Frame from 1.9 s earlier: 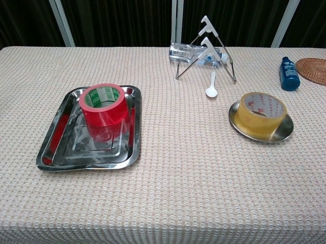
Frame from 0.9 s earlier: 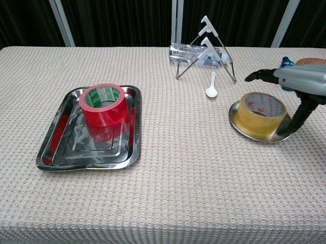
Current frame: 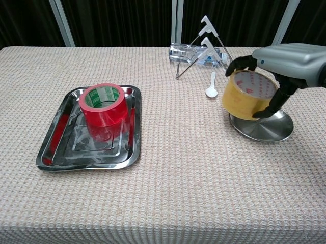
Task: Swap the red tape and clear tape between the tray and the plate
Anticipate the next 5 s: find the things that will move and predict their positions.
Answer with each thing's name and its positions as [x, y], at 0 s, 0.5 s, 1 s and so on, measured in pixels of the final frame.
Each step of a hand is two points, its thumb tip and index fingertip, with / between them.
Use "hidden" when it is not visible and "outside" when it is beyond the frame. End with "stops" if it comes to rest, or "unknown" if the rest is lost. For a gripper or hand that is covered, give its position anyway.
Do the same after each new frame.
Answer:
yellowish clear tape roll: [249, 95] [196, 111] [181, 131] [182, 134] stops
red tape roll: [103, 105] [103, 105] [103, 105] [103, 105] [103, 105] [103, 105] [103, 105] [120, 89] [165, 83] [174, 90] [174, 93]
left robot hand: outside outside outside outside [46, 109]/[78, 58] [87, 119]/[121, 81] [93, 120]/[125, 86] [109, 106]/[141, 72] [155, 99]/[185, 66] [163, 103]/[194, 68] [149, 105]/[184, 63]
right robot hand: [253, 116]/[227, 75] [204, 133]/[168, 89] [193, 149]/[152, 100] [198, 147]/[154, 94] outside outside outside outside outside outside outside

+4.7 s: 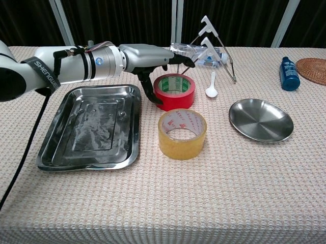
yellowish clear tape roll: [182, 134] [182, 134] [182, 134] [182, 134] [182, 134] [151, 118] [105, 101] [102, 111] stops
left robot hand: [162, 103]/[194, 67] [140, 106]/[177, 60] [153, 138]/[205, 93] [158, 147]/[209, 113] [161, 152]/[211, 125] [136, 136]/[180, 106] [93, 118]/[132, 81] [68, 114]/[105, 66] [37, 99]/[69, 43] outside outside
right robot hand: outside outside outside outside outside outside outside outside outside [212, 97]/[179, 49] [188, 110]/[159, 72]

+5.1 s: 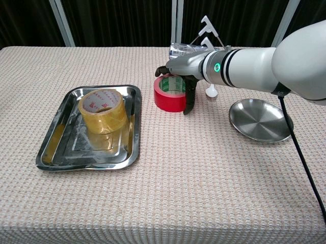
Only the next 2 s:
red tape roll: [174, 93] [174, 78] [256, 81] [260, 103] [262, 113]
right robot hand: [185, 113]/[156, 76] [186, 96]/[159, 57] [266, 103]/[237, 54] [272, 122]/[243, 72] outside

